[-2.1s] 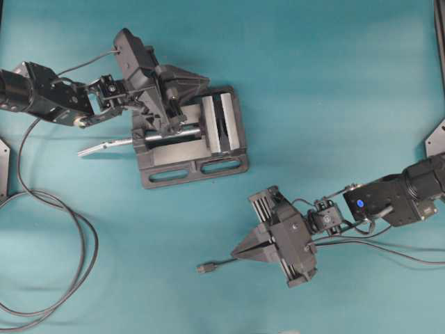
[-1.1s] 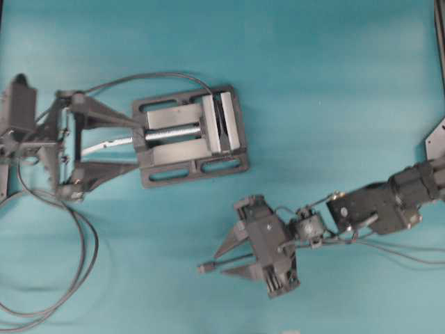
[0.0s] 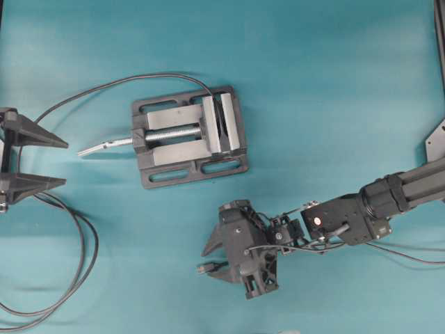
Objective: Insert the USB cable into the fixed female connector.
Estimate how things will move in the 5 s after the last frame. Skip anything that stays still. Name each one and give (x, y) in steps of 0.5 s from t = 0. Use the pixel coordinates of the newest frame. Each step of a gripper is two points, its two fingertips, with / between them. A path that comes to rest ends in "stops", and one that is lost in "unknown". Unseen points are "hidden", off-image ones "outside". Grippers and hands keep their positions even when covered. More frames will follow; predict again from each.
black USB cable plug: (207, 267) (206, 267) (206, 264) (204, 266) (201, 269) (200, 268) (200, 250) (204, 223) (222, 197) (234, 181) (235, 176)
robot's right gripper: (210, 275)/(203, 247) (219, 279)/(214, 257) (223, 277)/(219, 259) (223, 280)/(220, 269) (219, 284)/(216, 273) (218, 282)/(216, 270) (211, 252)/(213, 241) (214, 213)/(220, 203) (228, 192)/(237, 186) (236, 187)/(247, 183) (238, 177)/(249, 174)

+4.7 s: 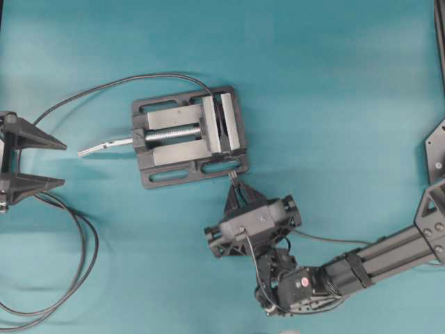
black USB cable plug: (234, 179) (235, 175) (234, 170) (233, 165) (232, 165) (230, 165) (227, 165) (227, 162) (227, 161) stops
robot's right gripper: (237, 182)/(248, 178) (238, 177)/(249, 174) (238, 175)/(250, 173) (237, 167)/(249, 166) (236, 167)/(248, 165) (235, 167)/(247, 166) (231, 168)/(243, 167) (231, 165)/(243, 163) (231, 163)/(243, 162) (233, 161)/(246, 160) (234, 157)/(246, 156)

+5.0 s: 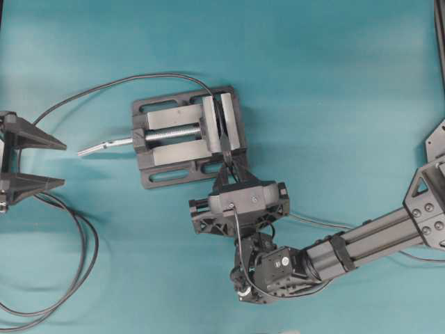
robot's right gripper: (234, 157)/(246, 156) (233, 153)/(245, 152) (231, 144)/(243, 144) (230, 143)/(242, 142) (227, 144)/(239, 143) (220, 149)/(232, 147) (214, 152)/(237, 147) (220, 154)/(248, 150) (221, 181)/(249, 175) (226, 187)/(253, 175) (250, 178)/(273, 160)

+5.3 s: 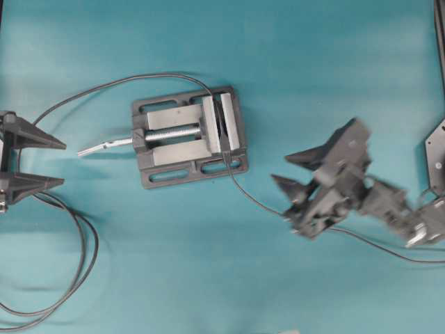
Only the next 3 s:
robot's right gripper: (279, 166)/(300, 145) (327, 154)/(341, 128) (367, 137)/(377, 103) (370, 130)/(382, 97) (378, 83)/(395, 55) (363, 123)/(367, 104) (362, 139)/(364, 121)

